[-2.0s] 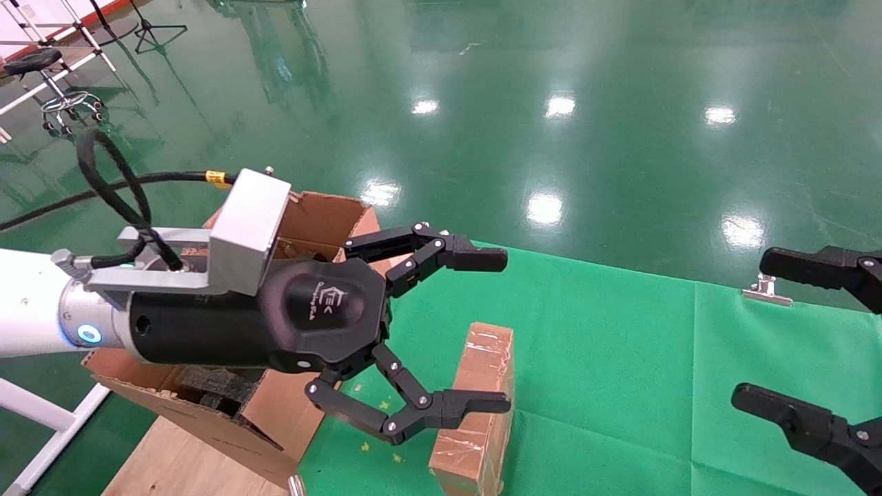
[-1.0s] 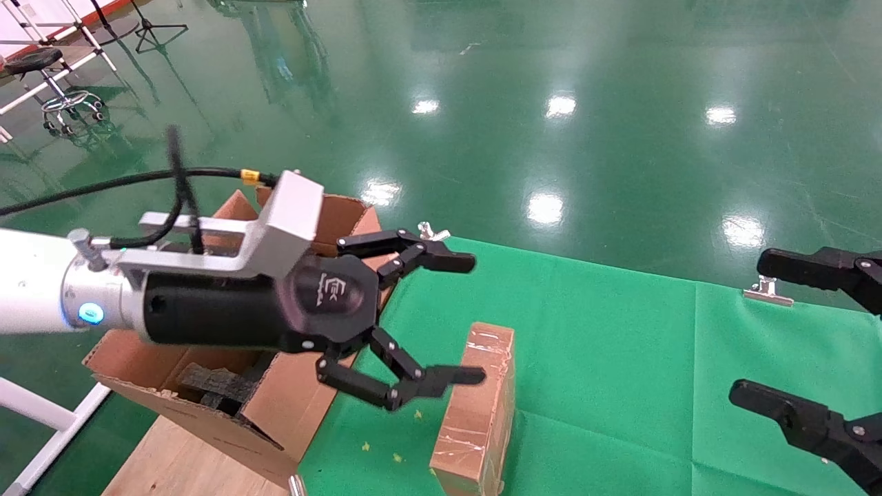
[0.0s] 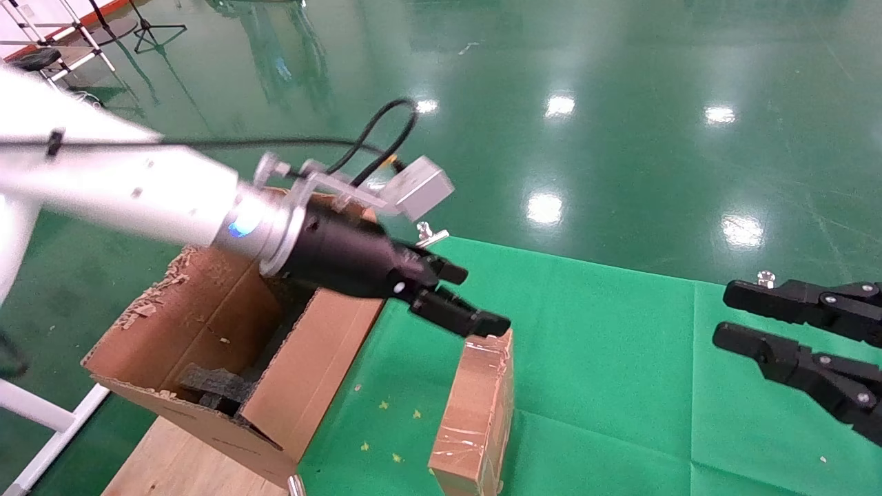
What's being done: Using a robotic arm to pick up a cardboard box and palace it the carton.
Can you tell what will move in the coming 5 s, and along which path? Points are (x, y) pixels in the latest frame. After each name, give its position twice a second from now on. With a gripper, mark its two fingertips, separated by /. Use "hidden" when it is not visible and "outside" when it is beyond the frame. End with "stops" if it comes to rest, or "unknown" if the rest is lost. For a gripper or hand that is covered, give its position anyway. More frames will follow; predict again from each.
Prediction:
small taped cardboard box: (475, 416) (475, 416) (475, 416) (475, 416) (475, 417) (473, 417) (451, 339) (292, 266) (211, 265) (203, 304) (206, 318)
robot's left gripper: (509, 328)/(481, 280) (529, 371)/(488, 327) (525, 417)/(480, 367) (518, 429)/(474, 378) (519, 429)/(476, 379) (516, 424)/(483, 387) (478, 332)/(464, 318) (308, 191)/(299, 184) (219, 255)/(211, 250) (203, 278)/(195, 274) (211, 314)/(204, 311)
robot's right gripper: (866, 379)/(877, 327) (864, 357)/(867, 343) (864, 353)/(865, 347) (864, 353)/(866, 347) (864, 360)/(868, 340) (869, 388)/outside outside outside stops

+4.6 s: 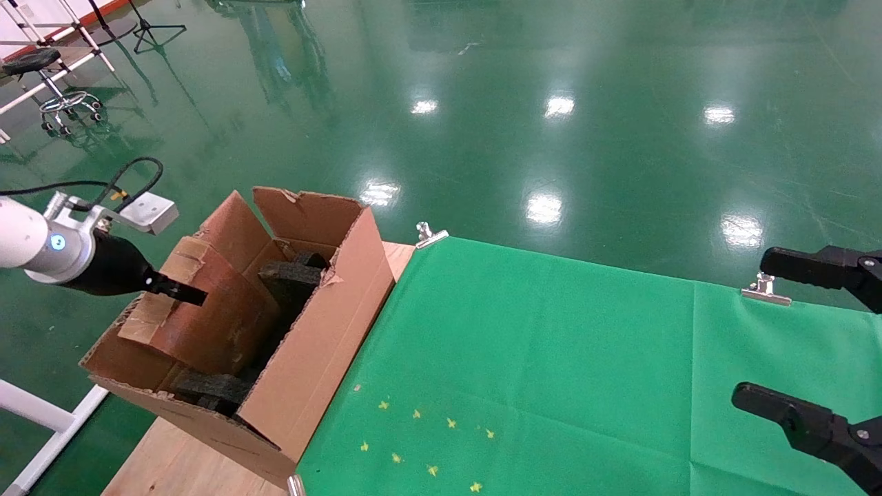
small taped cardboard box: (201, 311) (207, 320) (214, 329) (233, 342) (251, 353) stops
robot's left gripper: (203, 286)/(195, 282) (213, 318)/(206, 315) (215, 323)/(207, 319) (219, 326)/(199, 318) (231, 297)/(197, 283) (248, 258)/(210, 242) (292, 263)/(259, 243) (373, 281)/(349, 249) (441, 309)/(424, 256) (490, 354)/(483, 265) (503, 401)/(504, 275)

